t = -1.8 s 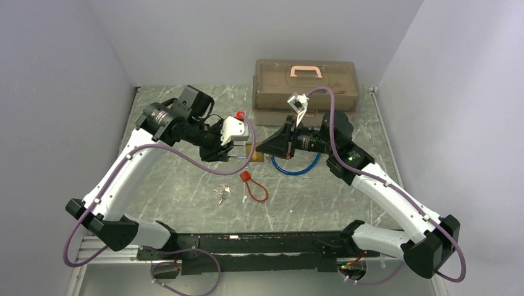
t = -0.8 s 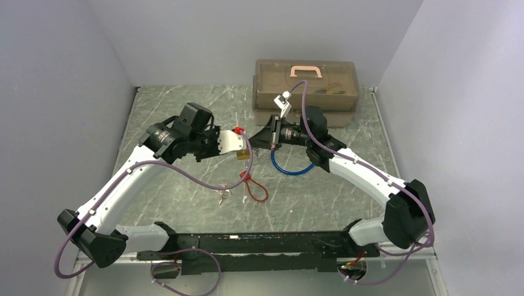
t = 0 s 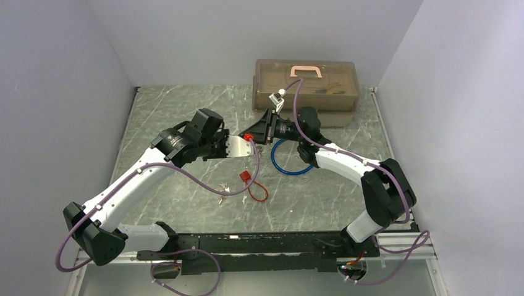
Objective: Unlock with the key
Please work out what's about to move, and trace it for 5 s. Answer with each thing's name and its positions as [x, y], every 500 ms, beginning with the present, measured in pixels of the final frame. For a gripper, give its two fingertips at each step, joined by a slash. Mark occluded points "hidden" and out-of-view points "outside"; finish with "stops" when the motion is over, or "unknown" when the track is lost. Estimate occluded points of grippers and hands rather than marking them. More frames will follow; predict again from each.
brass padlock: hidden [249, 128] [249, 129] [249, 133] [244, 141] [231, 148] [220, 150] [219, 157] stops
robot's left gripper: [220, 146]/[220, 146] [222, 138]/[222, 139] [221, 133]/[221, 134] [222, 139]/[222, 139] [213, 149]/[216, 165] [185, 119]/[200, 133] [167, 114]/[184, 123] [162, 115]/[180, 123] [165, 117]/[182, 125] [168, 117]/[184, 126] [164, 127]/[182, 138]
robot's right gripper: [238, 136]/[239, 138] [242, 139]/[243, 139] [242, 142]/[243, 141] [243, 138]/[244, 138] [240, 146]/[241, 146] [228, 140]/[230, 140] [219, 148]/[220, 147] [220, 161]/[222, 160] [220, 159]/[225, 158] [225, 152]/[238, 147] [254, 133]/[274, 131]

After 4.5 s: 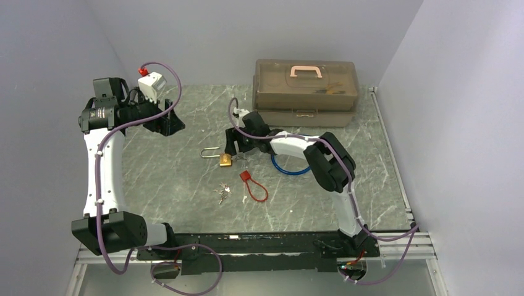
small silver key: [225, 189] [225, 189] [225, 189] hidden hidden hidden hidden hidden hidden hidden [224, 155]
robot's left gripper: [168, 117]/[184, 126] [164, 128]/[182, 139] [166, 140]/[183, 150] [166, 142]/[183, 151] [165, 140]/[182, 150] [165, 140]/[182, 150] [165, 140]/[182, 150] [190, 152]/[200, 171] [214, 152]/[215, 178] [225, 152]/[223, 176] [228, 158]/[228, 164]
robot's right gripper: [226, 151]/[239, 146] [257, 133]/[277, 132] [243, 179]/[258, 171] [225, 188]/[236, 180] [223, 187]/[228, 183] [225, 184]/[225, 184] [226, 180]/[226, 180] [226, 164]/[227, 164] [224, 156]/[224, 156] [222, 150]/[222, 150] [225, 149]/[225, 149]

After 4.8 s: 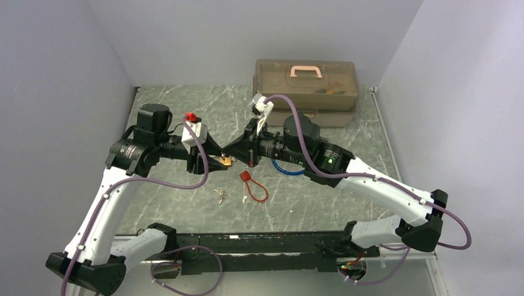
small silver key: [224, 155] [225, 155] [226, 156] [228, 156] [230, 155] [231, 154] hidden hidden [256, 123] [252, 120] [244, 120]
robot's left gripper: [228, 156]/[228, 167] [228, 152]/[228, 167] [230, 157]/[229, 166] [229, 159]/[229, 159] [226, 156]/[226, 156] [229, 158]/[229, 158] [228, 160]/[228, 160] [226, 127]/[231, 152] [222, 133]/[228, 161] [236, 129]/[237, 154] [238, 127]/[237, 148]
robot's right gripper: [223, 149]/[223, 149] [227, 150]/[227, 150] [226, 149]/[226, 149] [229, 148]/[229, 148] [239, 150]/[239, 150] [232, 158]/[241, 144] [228, 155]/[228, 154] [230, 148]/[230, 148] [250, 134]/[250, 134] [250, 121]/[250, 121] [241, 121]/[241, 121]

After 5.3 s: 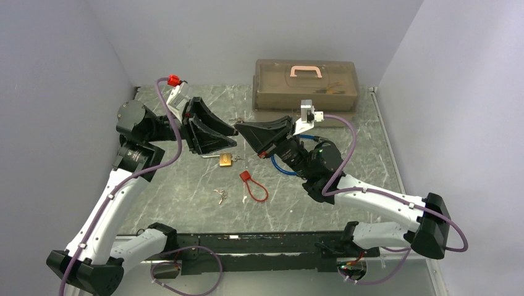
small silver key: [239, 121] [237, 123] [235, 132] hidden hidden hidden hidden hidden hidden hidden [241, 177]
robot's left gripper: [237, 133]/[236, 142] [235, 137]/[235, 138] [234, 136]/[234, 136] [229, 164]/[229, 164] [230, 167]/[230, 167] [232, 178]/[232, 178] [233, 181]/[233, 181] [233, 182]/[233, 182] [233, 181]/[233, 181] [236, 178]/[236, 178] [236, 178]/[236, 178]
robot's right gripper: [236, 124]/[236, 123] [234, 126]/[234, 125] [233, 131]/[236, 124] [267, 139]/[277, 123] [258, 151]/[271, 137] [250, 173]/[257, 155] [244, 177]/[248, 164] [238, 180]/[240, 171] [238, 176]/[238, 174] [239, 172]/[240, 171] [239, 177]/[241, 167]

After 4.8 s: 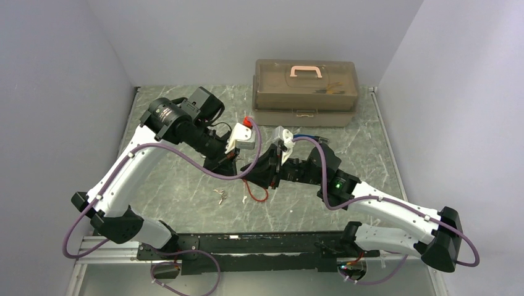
small silver key: [241, 177] [241, 178] [247, 174] [265, 169] [285, 165] [297, 159] [299, 154] [299, 152] stops
robot's left gripper: [236, 178]/[236, 178] [236, 176]/[236, 176] [238, 168]/[237, 175] [231, 159]/[229, 184] [241, 165]/[230, 187] [254, 168]/[242, 185] [250, 174]/[249, 184] [253, 175]/[260, 179] [236, 148]/[240, 159] [240, 161]/[241, 173] [243, 173]/[243, 186]
robot's right gripper: [239, 175]/[240, 169] [241, 172]/[241, 172] [244, 168]/[244, 167] [262, 163]/[262, 163] [287, 157]/[287, 157] [301, 151]/[301, 151] [300, 146]/[300, 146] stops

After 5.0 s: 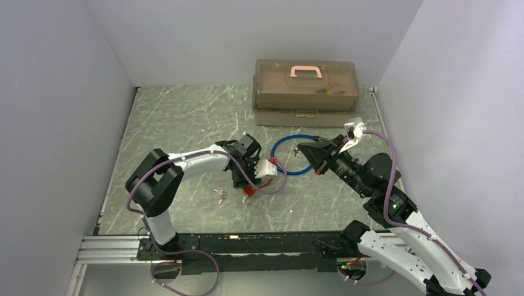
red cable lock: [258, 185] [258, 191] [258, 191] hidden [264, 189] hidden hidden [226, 154] [229, 160] [228, 177] [228, 201]
small silver key: [296, 151] [297, 151] [300, 151] [304, 149] [310, 148] [312, 147] [314, 146] [308, 151] [294, 156] [283, 162] [272, 179]
robot's left gripper: [244, 176]/[244, 188] [253, 184]/[251, 200] [257, 175]/[245, 195] [271, 191]/[251, 203] [267, 196]/[253, 202] [264, 194]/[261, 195] [252, 153]/[248, 159] [234, 163]/[232, 170] [237, 168]/[235, 175] [235, 176]/[232, 183] [242, 188]/[240, 193]
robot's right gripper: [298, 143]/[298, 143] [298, 144]/[298, 144] [302, 142]/[302, 142] [307, 141]/[307, 141] [312, 141]/[312, 141] [313, 141]/[313, 141] [319, 135]/[319, 135] [309, 143]/[309, 143] [294, 147]/[294, 147] [282, 156]/[282, 156] [266, 185]/[266, 185]

